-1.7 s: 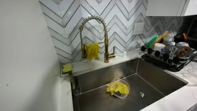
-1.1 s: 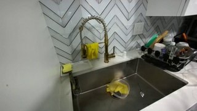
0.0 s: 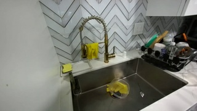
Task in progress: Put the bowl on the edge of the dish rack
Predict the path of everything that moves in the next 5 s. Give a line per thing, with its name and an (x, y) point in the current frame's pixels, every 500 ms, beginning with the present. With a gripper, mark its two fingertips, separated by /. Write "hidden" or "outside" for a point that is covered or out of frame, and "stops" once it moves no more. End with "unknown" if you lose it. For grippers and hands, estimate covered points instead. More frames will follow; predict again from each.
clear plastic bowl: hidden hidden hidden hidden hidden hidden (193, 53) (185, 50) (176, 46) (173, 45) (161, 40)
gripper: outside outside outside/(193, 78) (196, 79)/(194, 79) outside outside (196, 55)/(195, 55) (184, 48)/(183, 48) (174, 40)/(174, 39) (171, 40)/(171, 39) (161, 32)/(161, 31)

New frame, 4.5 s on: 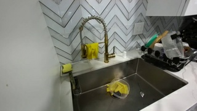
clear plastic bowl: (173, 45) (160, 40) (155, 39) (151, 37) (147, 39) (144, 41) (150, 40) (152, 42) (153, 44) (154, 45) (155, 46)
gripper: (171, 39)/(171, 38) (161, 32)/(161, 31) (156, 32)/(156, 31) (153, 30)/(153, 30) (146, 34)/(146, 33) (145, 35)/(145, 35) (151, 35)/(151, 34) (153, 37)/(153, 36) (154, 40)/(154, 39) (158, 41)/(157, 40) (158, 44)/(158, 43)

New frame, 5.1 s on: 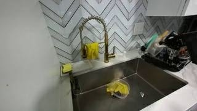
clear plastic bowl: (155, 47) (157, 51) (159, 55) (160, 55) (162, 54) (163, 53) stops
gripper: (159, 44)/(159, 44) (162, 49)/(161, 48) (165, 54)/(165, 54) (168, 55)/(167, 55) (170, 54)/(169, 54) (174, 51)/(174, 50) (174, 51)/(173, 51) (174, 52)/(173, 51) (181, 58)/(173, 53) (186, 56)/(173, 48) (187, 51)/(173, 44)

